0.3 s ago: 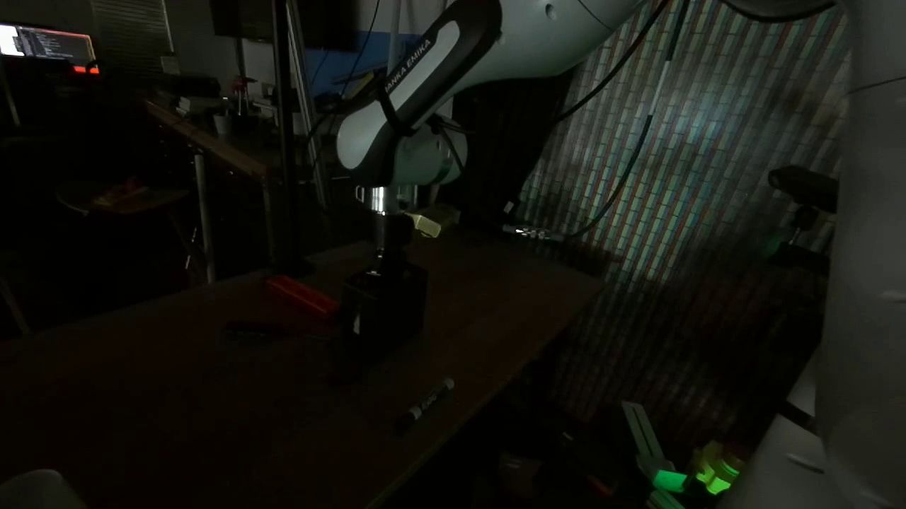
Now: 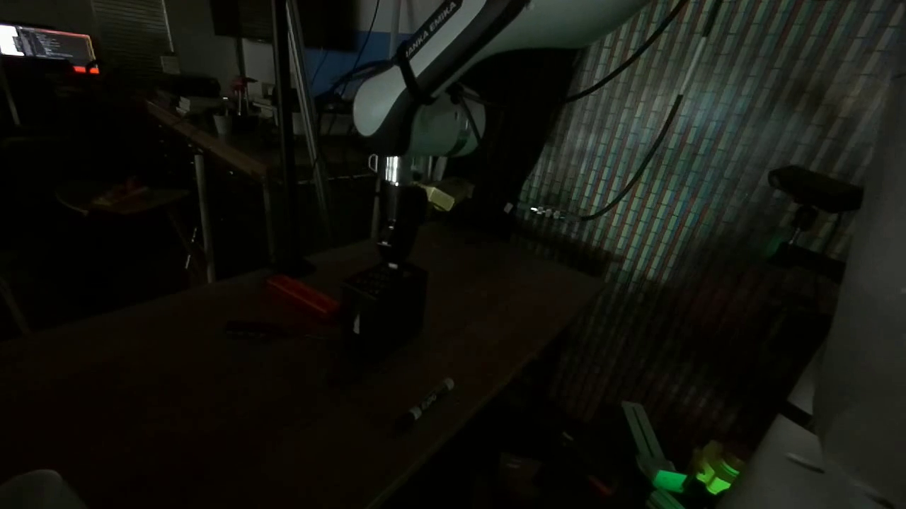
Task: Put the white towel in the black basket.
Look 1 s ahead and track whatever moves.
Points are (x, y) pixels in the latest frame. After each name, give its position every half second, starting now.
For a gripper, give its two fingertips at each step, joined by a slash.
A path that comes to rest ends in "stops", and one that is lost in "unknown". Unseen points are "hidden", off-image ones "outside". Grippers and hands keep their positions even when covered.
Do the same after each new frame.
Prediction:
gripper: (397, 280)/(397, 280) (413, 237)/(411, 239) (417, 236)/(412, 240)

